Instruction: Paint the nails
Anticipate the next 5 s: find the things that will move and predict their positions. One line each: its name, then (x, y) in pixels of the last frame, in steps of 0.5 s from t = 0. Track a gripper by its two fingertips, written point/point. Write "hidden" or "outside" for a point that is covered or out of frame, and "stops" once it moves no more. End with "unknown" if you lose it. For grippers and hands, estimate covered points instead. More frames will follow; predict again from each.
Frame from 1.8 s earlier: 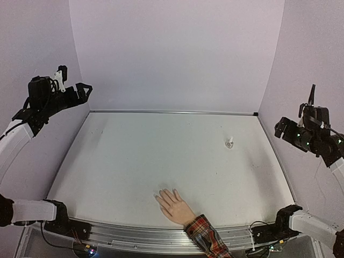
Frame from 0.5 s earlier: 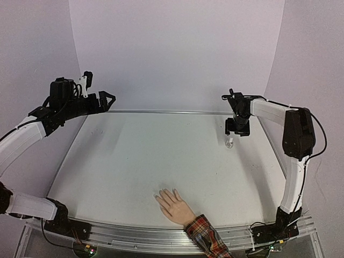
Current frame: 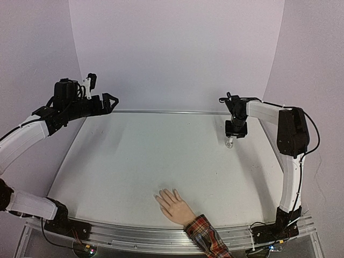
clear nail polish bottle: (229, 144) (229, 144) (229, 144) (230, 145) (228, 145) (212, 142) (189, 133) (177, 130) (173, 128) stops
white nail polish cap with brush: (231, 139) (231, 139) (232, 140) (232, 140) (230, 141) (215, 137) (194, 127) (182, 123) (178, 121) stops
left gripper: (118, 99)/(118, 102) (119, 101)/(119, 103) (119, 101)/(119, 103) (119, 101)/(119, 103) (121, 101)/(121, 103) (139, 108)/(139, 111) (161, 121)/(163, 127) (170, 126)/(172, 133) stops
right gripper: (228, 138)/(236, 137) (229, 138)/(235, 138) (229, 138)/(234, 138) (230, 139)/(234, 139) (228, 140)/(233, 140) (212, 136)/(216, 136) (191, 125)/(194, 126) (180, 121)/(182, 122) (175, 119)/(177, 121) stops

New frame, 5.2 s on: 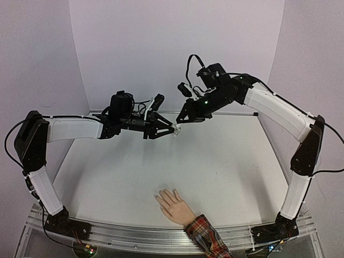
clear nail polish bottle: (175, 130) (175, 129) (172, 126) (167, 117) (166, 110) (169, 111) (170, 114) (164, 120) (162, 109) (162, 105) (164, 106)
white nail polish cap with brush: (179, 122) (179, 121) (175, 118) (171, 110) (170, 103) (173, 104) (173, 107) (165, 109) (164, 100) (164, 97) (166, 99)
left gripper: (173, 125)/(174, 131) (174, 126)/(175, 132) (171, 125)/(174, 130) (167, 116)/(169, 120) (167, 109)/(169, 112) (169, 110)/(172, 113) (170, 113)/(172, 117) (162, 117)/(163, 121) (161, 108)/(163, 111) (162, 104)/(164, 107) (164, 105)/(167, 108)
right gripper: (176, 121)/(178, 122) (176, 121)/(178, 122) (173, 119)/(178, 118) (171, 111)/(177, 111) (167, 104)/(173, 105) (168, 104)/(173, 106) (167, 108)/(171, 109) (161, 111)/(164, 110) (162, 103)/(167, 102) (162, 99)/(168, 100) (162, 99)/(167, 101)

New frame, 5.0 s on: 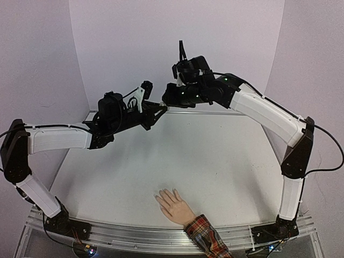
clear nail polish bottle: (164, 106) (165, 113) (163, 107) (160, 102) (161, 103) (161, 106) (157, 112) (158, 105) (160, 103) (161, 105) (158, 112)
white nail polish cap with brush: (167, 99) (166, 103) (165, 98) (163, 93) (163, 95) (163, 97) (158, 101) (160, 95) (162, 94) (164, 97) (158, 101)
left gripper: (164, 105)/(167, 109) (163, 111)/(165, 116) (162, 106)/(163, 110) (160, 102)/(162, 105) (161, 102)/(164, 106) (161, 105)/(163, 109) (155, 109)/(157, 114) (156, 104)/(158, 108) (159, 102)/(162, 105) (161, 104)/(163, 108) (156, 109)/(157, 113)
right gripper: (162, 99)/(167, 101) (162, 104)/(165, 104) (161, 113)/(166, 110) (158, 101)/(164, 101) (159, 99)/(165, 99) (159, 99)/(164, 99) (155, 105)/(158, 104) (155, 108)/(161, 107) (157, 95)/(164, 95) (158, 96)/(163, 98) (154, 102)/(157, 101)

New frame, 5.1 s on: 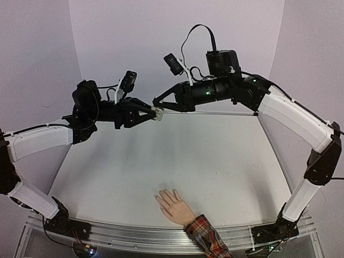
clear nail polish bottle: (157, 113) (156, 107) (157, 104) (159, 104) (159, 104) (159, 105) (160, 107) (161, 114) (161, 119) (161, 118) (159, 109)
white nail polish cap with brush: (156, 102) (159, 97) (160, 95) (162, 95) (162, 96) (163, 96) (164, 98) (164, 104) (164, 109) (165, 107) (163, 99)
left gripper: (155, 110)/(156, 114) (155, 106)/(157, 110) (156, 103)/(159, 107) (158, 103)/(161, 106) (158, 103)/(161, 107) (159, 103)/(162, 108) (159, 105)/(162, 109) (159, 112)/(161, 116) (158, 116)/(159, 121) (159, 114)/(160, 120) (158, 107)/(160, 111)
right gripper: (153, 103)/(155, 102) (161, 97)/(167, 97) (155, 92)/(163, 93) (156, 95)/(163, 96) (156, 98)/(161, 98) (157, 97)/(162, 98) (158, 99)/(162, 100) (160, 105)/(163, 105) (160, 110)/(163, 109) (164, 111)/(168, 109) (163, 98)/(169, 98)

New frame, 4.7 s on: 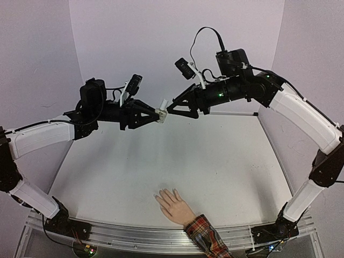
clear nail polish bottle: (160, 115) (159, 105) (160, 106) (160, 106) (161, 107) (161, 107) (162, 108) (162, 108) (161, 108) (161, 111) (161, 113)
white nail polish cap with brush: (164, 104) (162, 97) (163, 97) (163, 98) (164, 99) (165, 98) (165, 98) (165, 98) (165, 99) (167, 98) (169, 97)
left gripper: (158, 112)/(159, 117) (158, 104)/(161, 108) (159, 104)/(162, 108) (160, 105)/(162, 109) (160, 105)/(163, 110) (161, 106)/(163, 110) (161, 106)/(163, 111) (161, 106)/(163, 111) (160, 106)/(163, 111) (159, 109)/(161, 114) (159, 111)/(161, 116)
right gripper: (167, 110)/(171, 109) (161, 92)/(168, 93) (158, 95)/(165, 95) (157, 99)/(162, 100) (159, 99)/(163, 101) (160, 99)/(164, 100) (160, 99)/(164, 99) (159, 99)/(163, 100) (160, 100)/(163, 100) (162, 98)/(165, 98) (164, 97)/(167, 97)

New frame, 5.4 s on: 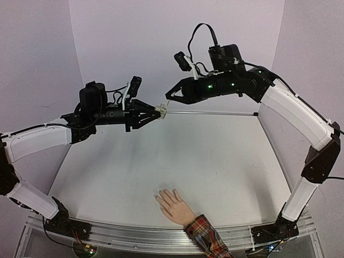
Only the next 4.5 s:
clear nail polish bottle: (160, 111) (141, 116) (110, 96) (94, 94) (96, 98) stops
white nail polish cap with brush: (170, 97) (184, 114) (164, 161) (153, 182) (153, 190) (154, 191) hidden hidden hidden hidden
left gripper: (159, 110)/(161, 114) (140, 114)/(143, 119) (109, 96)/(114, 100) (93, 94)/(98, 98) (95, 98)/(99, 102) stops
right gripper: (166, 97)/(169, 97) (179, 113)/(182, 114) (160, 159)/(163, 160) (149, 178)/(153, 179) (149, 186)/(153, 187) (150, 187)/(153, 188) (150, 190)/(154, 191) stops

